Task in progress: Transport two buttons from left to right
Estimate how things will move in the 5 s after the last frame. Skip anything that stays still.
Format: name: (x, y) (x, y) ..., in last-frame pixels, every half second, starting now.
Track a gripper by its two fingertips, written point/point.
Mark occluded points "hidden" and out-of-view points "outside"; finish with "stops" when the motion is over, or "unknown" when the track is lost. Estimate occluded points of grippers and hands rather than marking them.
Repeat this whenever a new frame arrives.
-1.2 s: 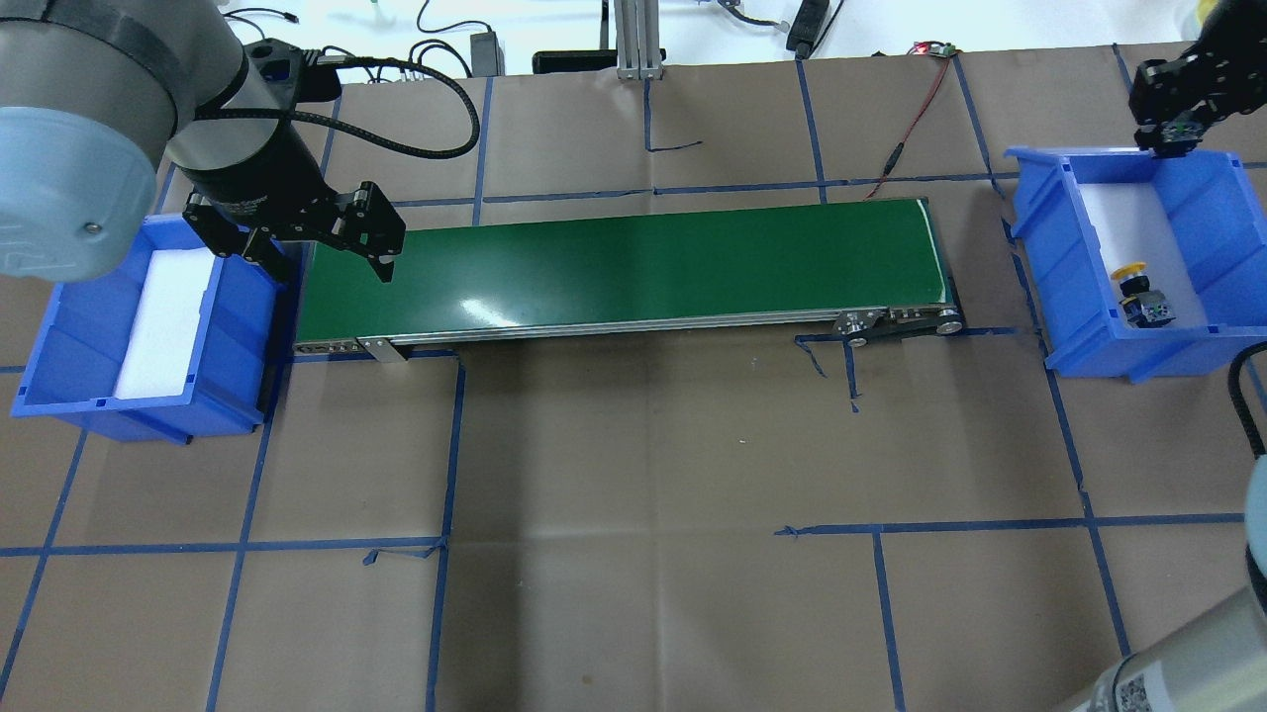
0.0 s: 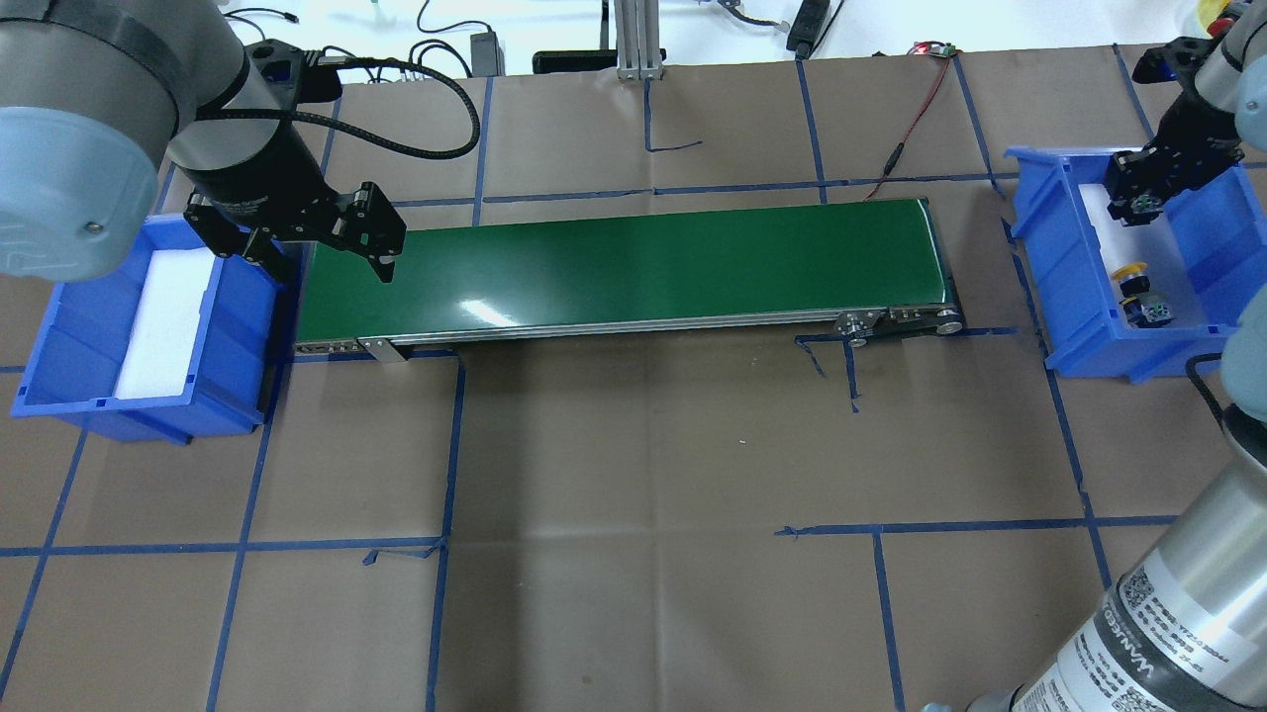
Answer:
red-capped push button: (1134, 200) (1117, 217) stops
robot's right gripper: (1121, 209)/(1152, 205) (1106, 233)/(1136, 230) (1089, 220)/(1138, 216) (1109, 185)/(1182, 177) (1142, 156)/(1229, 145) (992, 132)/(1092, 137) (825, 160)/(928, 152) (862, 214)/(980, 203) (880, 266)/(997, 260) (873, 277)/(988, 271) (872, 278)/(986, 273)

